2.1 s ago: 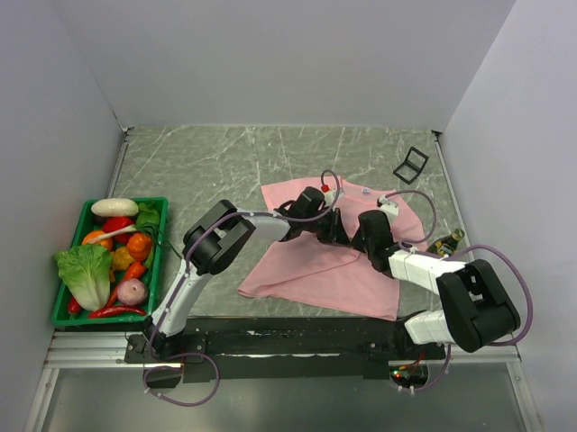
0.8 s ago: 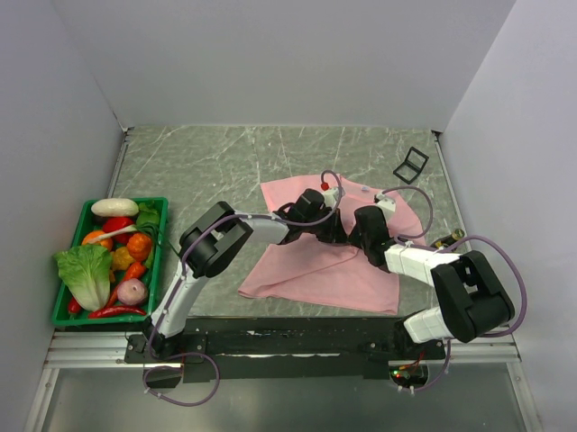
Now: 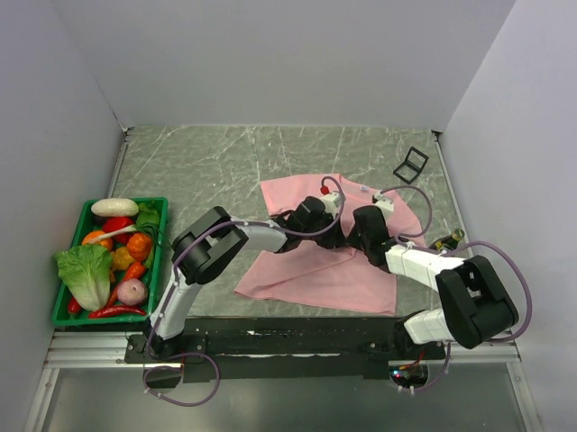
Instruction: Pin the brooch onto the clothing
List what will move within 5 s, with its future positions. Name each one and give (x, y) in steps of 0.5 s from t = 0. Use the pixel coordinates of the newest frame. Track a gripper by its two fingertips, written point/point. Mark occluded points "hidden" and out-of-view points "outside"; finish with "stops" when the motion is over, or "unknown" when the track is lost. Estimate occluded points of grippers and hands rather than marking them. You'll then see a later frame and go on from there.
robot's right gripper: (351, 235)/(351, 235) (354, 242)/(354, 242) (354, 241)/(358, 242) (362, 231)/(374, 238) (373, 237)/(384, 245) (362, 246)/(372, 254) (369, 243)/(377, 252) (366, 243)/(374, 251) stops

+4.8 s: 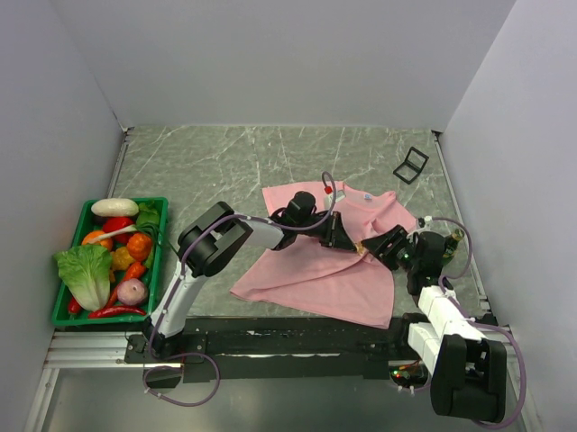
green glass bottle: (447, 248) (447, 248) (446, 248) (444, 249) (444, 251) (447, 252) (455, 260) (453, 274) (452, 272) (450, 267) (448, 263)
robot's right gripper: (363, 241)/(371, 249) (363, 243)/(370, 251) (361, 244)/(368, 252) (361, 243)/(368, 250) (369, 244)/(374, 253) (374, 241)/(379, 250) (378, 249)/(383, 258) (368, 251)/(372, 260) (366, 248)/(371, 256) (362, 248)/(367, 256) (359, 246)/(364, 254)

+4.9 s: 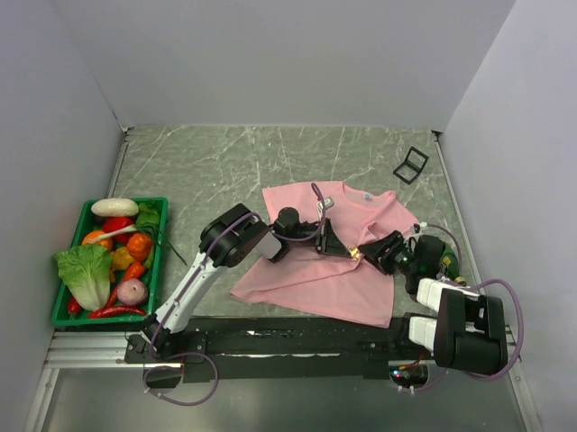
green glass bottle: (448, 263) (447, 261) (445, 260) (444, 259) (443, 258) (440, 257) (437, 257) (432, 260) (427, 268) (421, 275) (421, 275)

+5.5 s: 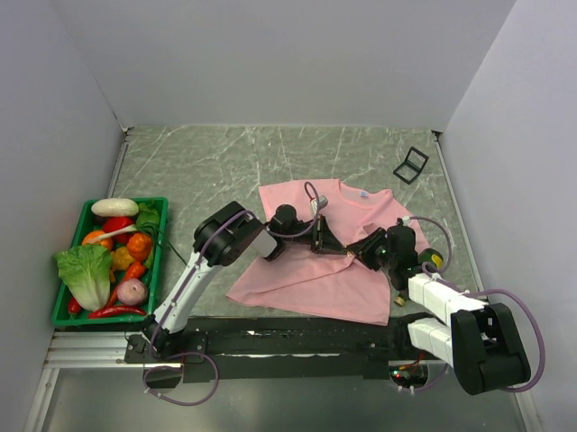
robot's right gripper: (348, 248)/(351, 251) (350, 247)/(352, 250) (351, 248)/(354, 252) (352, 249)/(355, 254) (352, 250)/(356, 254) (353, 251)/(356, 255) (353, 251)/(358, 256) (361, 241)/(369, 251) (361, 246)/(369, 256) (359, 250)/(365, 258) (359, 247)/(364, 255)

